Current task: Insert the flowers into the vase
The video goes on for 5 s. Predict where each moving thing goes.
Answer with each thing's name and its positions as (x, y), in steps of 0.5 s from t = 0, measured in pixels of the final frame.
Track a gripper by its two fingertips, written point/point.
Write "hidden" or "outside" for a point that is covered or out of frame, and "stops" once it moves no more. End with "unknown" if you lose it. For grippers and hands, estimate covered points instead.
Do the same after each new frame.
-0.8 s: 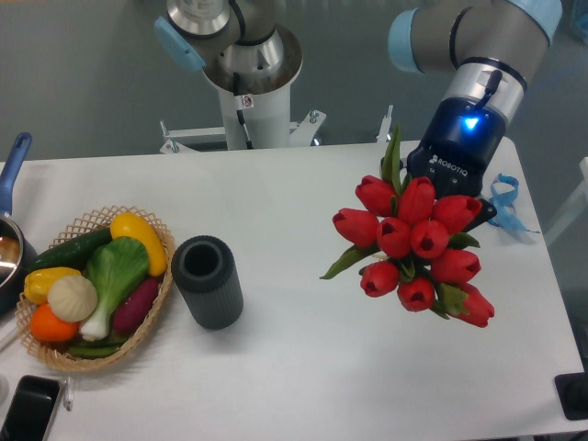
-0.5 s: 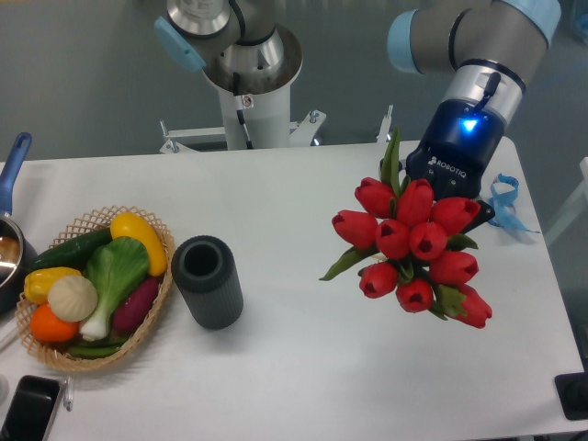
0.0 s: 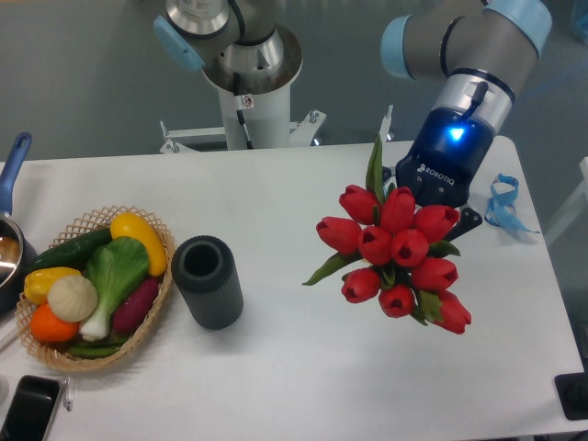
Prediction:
red tulip bouquet: (393, 250) (375, 266) (312, 228) (254, 186) (205, 156) (171, 156) (163, 184) (164, 219) (165, 234) (169, 239) (178, 244)
gripper: (395, 272)/(375, 262) (384, 282)/(366, 271) (324, 290)/(308, 278) (269, 234)/(256, 221) (224, 197)/(211, 183) (185, 205)/(174, 191) (173, 218)/(163, 203) (180, 250)/(170, 235) (181, 257)/(173, 244) (184, 264)/(176, 251) (199, 271)/(186, 252)

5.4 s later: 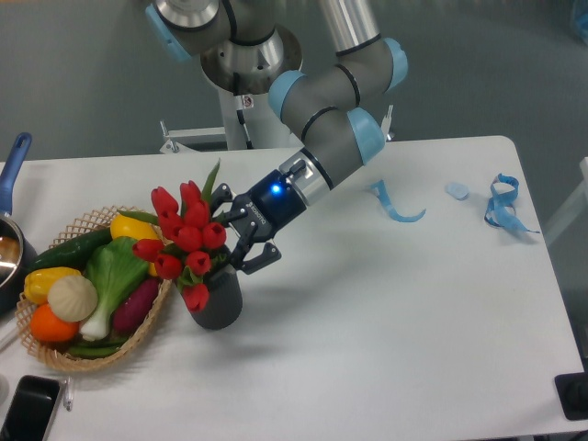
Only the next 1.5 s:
red tulip bouquet: (187, 249) (172, 238) stops
gripper: (213, 278)/(189, 245) (227, 263)/(194, 224) (328, 238)/(284, 213) (491, 181)/(419, 175)

